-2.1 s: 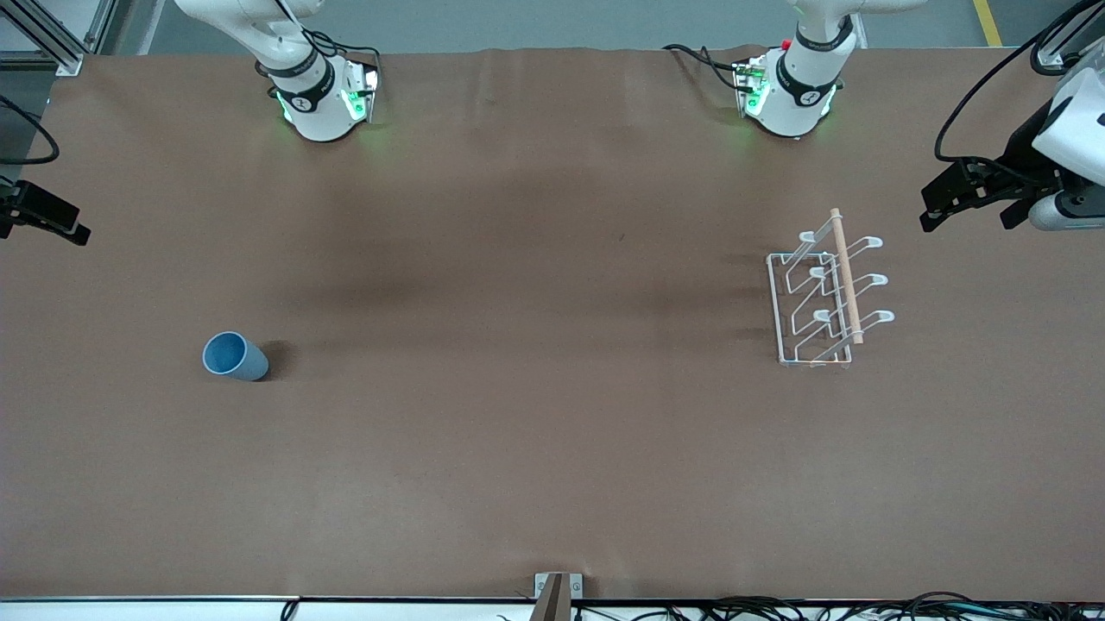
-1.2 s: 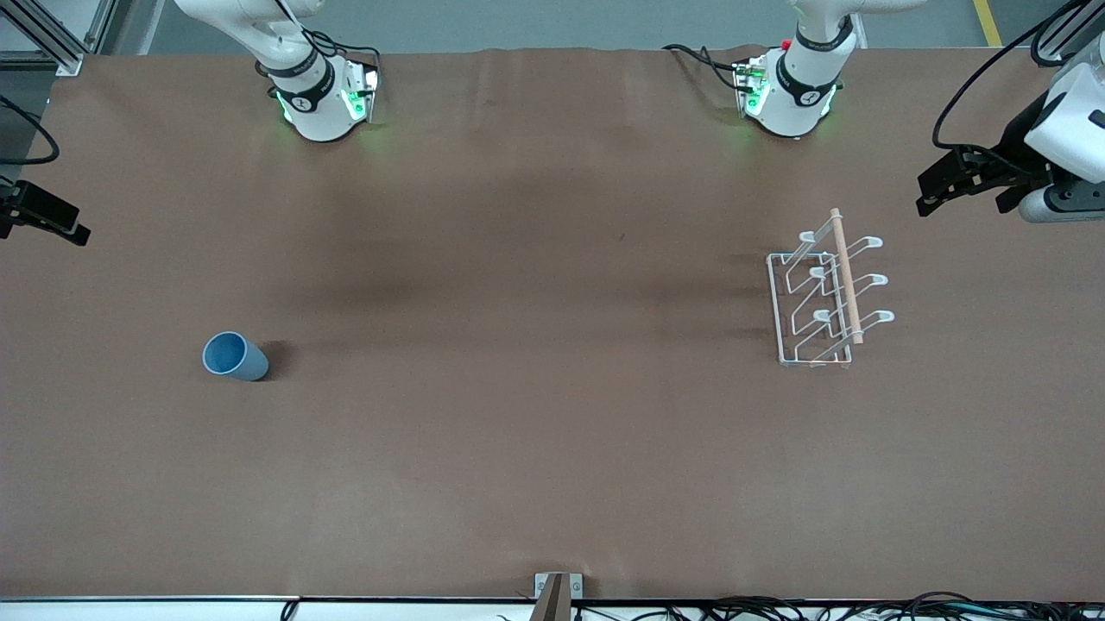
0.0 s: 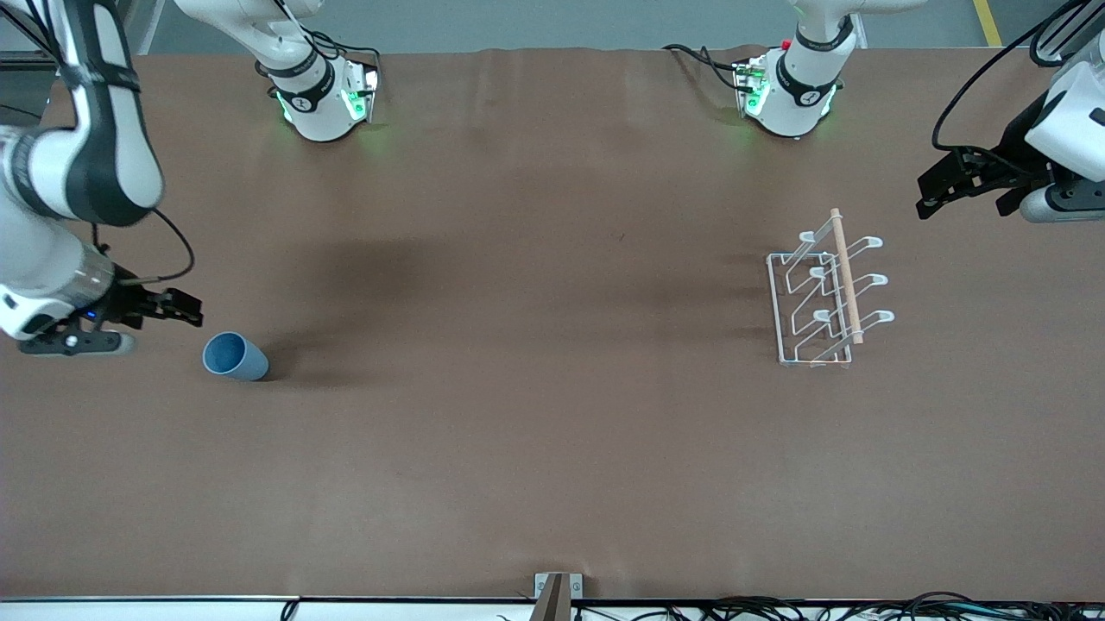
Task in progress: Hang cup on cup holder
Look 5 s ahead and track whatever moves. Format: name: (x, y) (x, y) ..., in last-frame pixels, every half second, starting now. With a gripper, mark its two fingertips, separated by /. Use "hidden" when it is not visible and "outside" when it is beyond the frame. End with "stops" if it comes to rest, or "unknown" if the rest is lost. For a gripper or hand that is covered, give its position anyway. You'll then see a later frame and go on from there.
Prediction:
blue cup: (235, 357) (235, 357) (235, 357) (237, 357) (262, 344) (315, 313) (372, 281) (475, 236) (538, 215) (543, 207) (544, 205)
robot's left gripper: (923, 213)/(996, 210) (923, 215)/(997, 211) (925, 216)/(998, 213) (923, 218)/(996, 214) (923, 219)/(996, 215) (924, 219)/(996, 216) (924, 219)/(997, 216) (917, 211)/(993, 223) (842, 172)/(896, 222) (672, 142)/(702, 202) (573, 138)/(597, 195)
robot's right gripper: (138, 321)/(194, 320) (166, 348)/(216, 344) (181, 356)/(227, 352) (205, 357)/(223, 356) (216, 354)/(218, 354) (223, 341)/(225, 341) (352, 287)/(353, 286) (464, 239)/(466, 239) (527, 217)/(527, 217) (533, 206)/(533, 206) (533, 205)/(534, 205)

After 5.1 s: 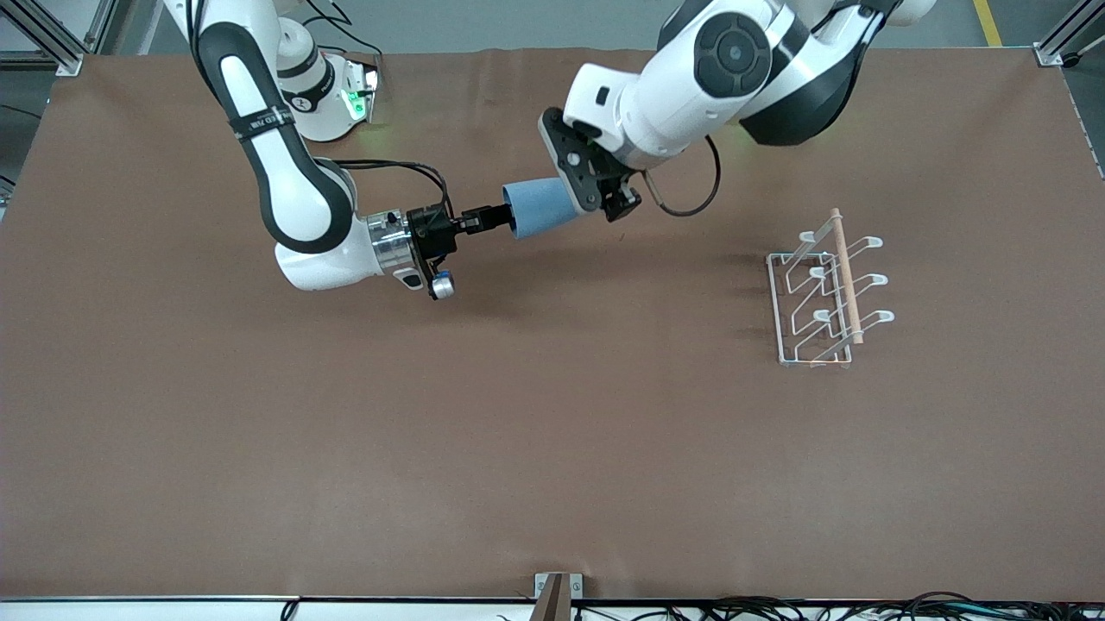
blue cup: (544, 205) (544, 205) (544, 205) (544, 207) (580, 228) (678, 254) (747, 267) (782, 283) (816, 300) (830, 307) (818, 315)
robot's left gripper: (566, 149)/(592, 205) (543, 174)/(568, 227) (538, 184)/(557, 226) (539, 186)/(558, 228) (573, 209)/(588, 250) (689, 238)/(703, 278) (764, 247)/(773, 287) (817, 277)/(819, 317) (854, 294)/(857, 335) stops
robot's right gripper: (533, 205)/(534, 205) (533, 205)/(534, 205) (533, 206)/(534, 206) (534, 208)/(535, 208) (519, 217)/(523, 218) (433, 277)/(436, 283) (298, 309)/(319, 316) (166, 301)/(214, 309) (60, 269)/(125, 279) outside/(71, 219) (6, 215)/(79, 224)

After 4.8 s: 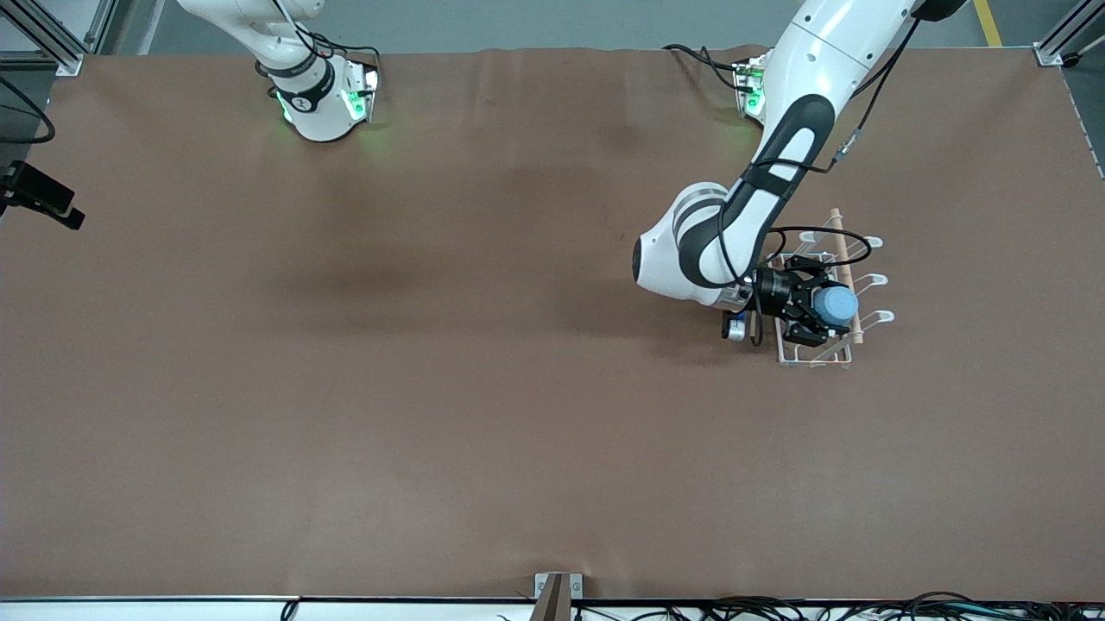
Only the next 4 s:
blue cup: (827, 307) (808, 323) stops
robot's left gripper: (848, 292)/(850, 330) (847, 287)/(850, 335) (846, 290)/(850, 338) (834, 288)/(865, 324) (860, 290)/(930, 309) (910, 289)/(987, 297) (930, 232)/(1009, 235) (939, 203)/(1018, 205) (943, 213)/(1020, 212)

